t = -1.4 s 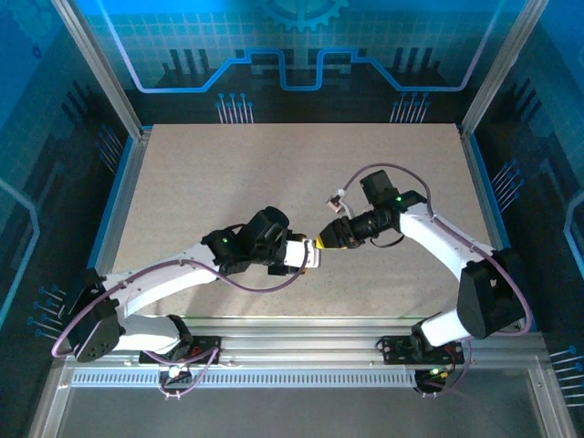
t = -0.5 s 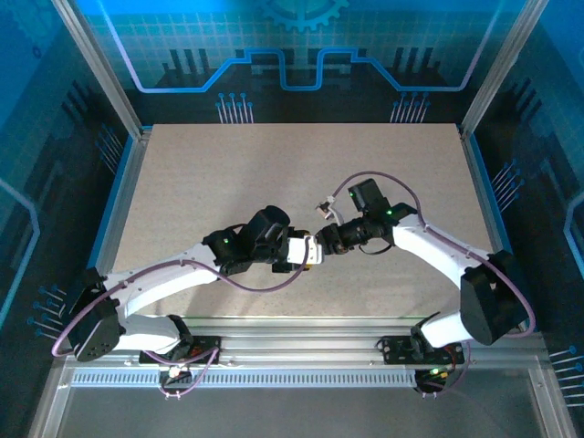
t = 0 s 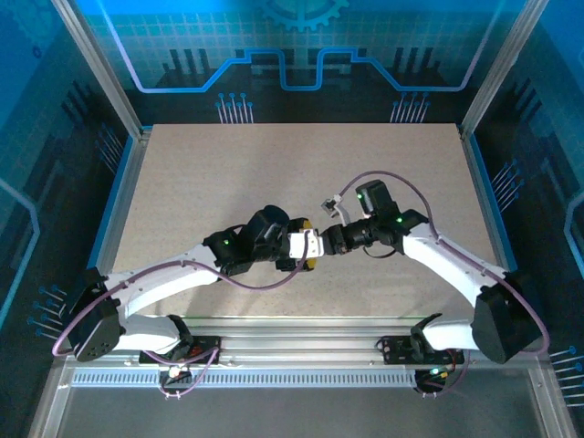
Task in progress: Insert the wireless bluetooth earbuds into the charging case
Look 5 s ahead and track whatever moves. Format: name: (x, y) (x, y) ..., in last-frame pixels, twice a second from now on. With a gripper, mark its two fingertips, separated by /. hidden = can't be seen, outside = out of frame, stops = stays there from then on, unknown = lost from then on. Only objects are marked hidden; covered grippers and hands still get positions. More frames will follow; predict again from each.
black charging case: hidden hidden hidden (321, 226) (318, 243) (314, 247) (312, 247) (311, 246) (306, 246) (308, 244) (311, 241)
robot's left gripper: (311, 231)/(314, 258) (298, 216)/(308, 243) (288, 216)/(300, 240) (290, 222)/(299, 244) (300, 233)/(303, 254) (307, 239)/(307, 255) (308, 245)/(308, 252) (306, 245)/(306, 249) (299, 245)/(299, 249) stops
robot's right gripper: (311, 248)/(314, 248) (321, 237)/(324, 235) (324, 228)/(326, 224) (324, 233)/(325, 226) (324, 251)/(324, 243) (319, 253)/(318, 246) (317, 253)/(316, 246) (320, 252)/(320, 232) (316, 250)/(317, 229) (308, 250)/(307, 234) (307, 247)/(307, 240)

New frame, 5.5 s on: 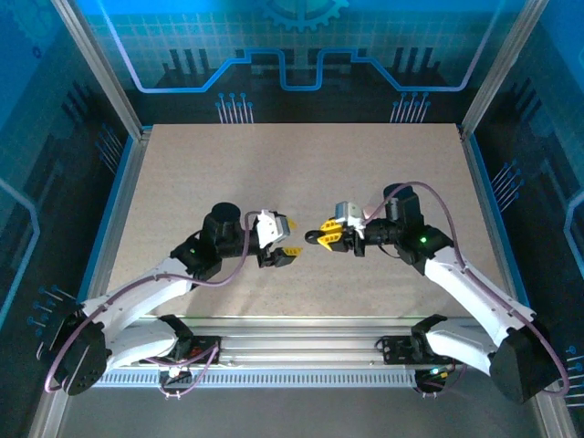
robot's left gripper: (296, 228)/(301, 249) (304, 227)/(307, 248) (306, 228)/(308, 245) (307, 232)/(307, 238) (302, 235)/(303, 240) (301, 240)/(301, 246) (301, 240)/(301, 246) (300, 231)/(303, 247) (302, 227)/(304, 242) (303, 230)/(305, 241) (303, 233)/(304, 239)
robot's right gripper: (320, 238)/(320, 232) (319, 234)/(319, 228) (317, 232)/(317, 226) (315, 234)/(315, 226) (317, 245)/(316, 224) (310, 245)/(308, 229) (308, 243)/(307, 232) (307, 238)/(307, 231) (312, 236)/(311, 228) stops

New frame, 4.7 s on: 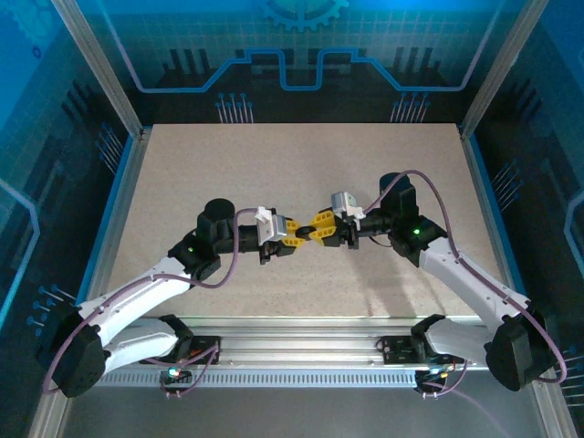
black charging case: (306, 233) (306, 234) (306, 235) (305, 231) (296, 222) (268, 201) (218, 194) (185, 200) (175, 201) stops
robot's left gripper: (303, 231)/(305, 240) (303, 233)/(304, 239) (303, 236)/(303, 241) (300, 233)/(301, 238) (299, 230)/(300, 236) (267, 206)/(270, 210) (216, 199)/(220, 200) (181, 205)/(186, 204) (174, 206)/(179, 205) (170, 204)/(175, 203) (170, 203)/(175, 202)
robot's right gripper: (311, 234)/(311, 226) (312, 241)/(311, 222) (312, 239)/(311, 220) (311, 231)/(313, 214) (312, 218)/(316, 201) (310, 205)/(319, 191) (258, 230)/(272, 226) (212, 255)/(227, 258) (206, 268)/(217, 270) (205, 269)/(214, 271) (207, 271)/(212, 271)

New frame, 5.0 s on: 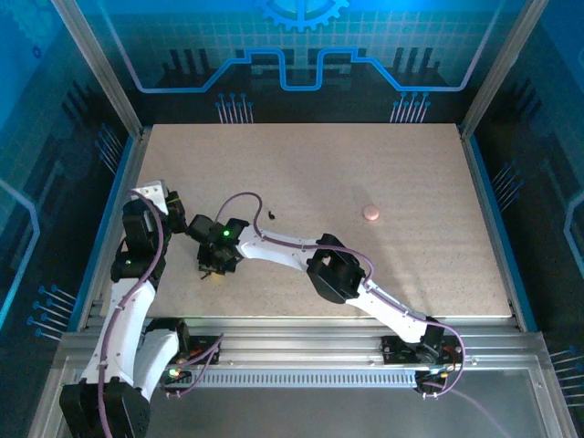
black charging case: (172, 198) (174, 198) (178, 197) (184, 198) (189, 199) (196, 199) (197, 199) (198, 199) (209, 200) (243, 208) (273, 220)
black earbud: (206, 275) (236, 270) (265, 266) (285, 266) (297, 266) (297, 266) (297, 266) (298, 266) (300, 263) hidden hidden
robot's left gripper: (170, 203)/(175, 202) (172, 203)/(177, 202) (177, 204)/(182, 203) (187, 205)/(192, 205) (190, 206)/(194, 205) (197, 206)/(202, 206) (198, 206)/(203, 206) (198, 206)/(203, 206) (203, 207)/(207, 207) (243, 211)/(247, 212) (272, 226)/(274, 229)
robot's right gripper: (207, 270)/(212, 271) (226, 271)/(230, 272) (270, 259)/(274, 259) (293, 259)/(297, 259) (291, 254)/(303, 253) (290, 256)/(302, 257) (293, 262)/(303, 263) (296, 265)/(304, 265) (299, 264)/(303, 265) (301, 240)/(306, 240) (308, 218)/(313, 217)

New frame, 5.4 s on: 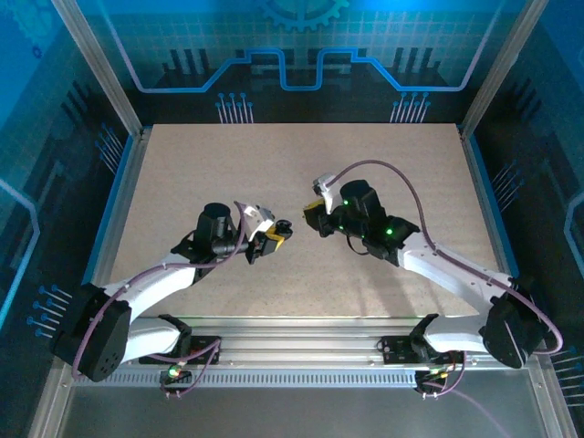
black charging case: (283, 229) (287, 233) (287, 231) (286, 231) (286, 232) (286, 232) (286, 232) (286, 232) (284, 228) (260, 217) (241, 210)
black earbud: (305, 217) (296, 225) (287, 230) (286, 230) (285, 230) (284, 231) (284, 232) (285, 233) (285, 231) hidden hidden
robot's left gripper: (280, 234)/(282, 238) (283, 237)/(285, 241) (283, 235)/(285, 239) (283, 237)/(285, 241) (282, 237)/(284, 241) (282, 237)/(284, 241) (282, 237)/(284, 241) (282, 236)/(284, 241) (280, 233)/(282, 237) (263, 223)/(266, 227) (238, 214)/(242, 216)
robot's right gripper: (306, 210)/(310, 207) (296, 219)/(299, 215) (287, 226)/(290, 222) (286, 228)/(288, 224) (286, 229)/(288, 225) (287, 229)/(289, 226) (285, 231)/(288, 226) (286, 232)/(292, 221) (301, 214)/(308, 207) (304, 211)/(313, 207) (297, 204)/(306, 201)

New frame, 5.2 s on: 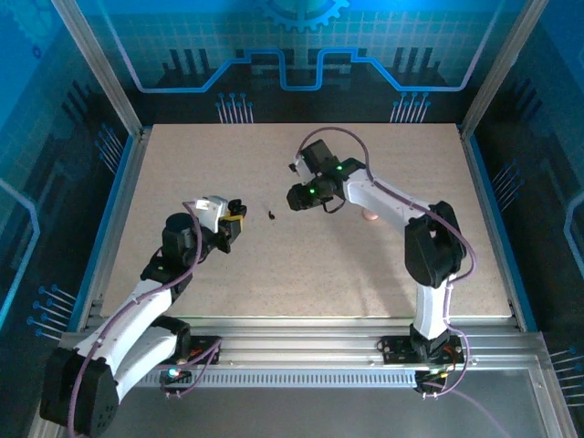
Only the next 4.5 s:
robot's right gripper: (293, 204)/(302, 201) (287, 209)/(296, 207) (270, 211)/(279, 207) (265, 212)/(272, 208) (271, 219)/(277, 217) (295, 239)/(301, 236) (303, 242)/(311, 239) (276, 210)/(285, 207) (264, 215)/(271, 212) (267, 214)/(271, 211)

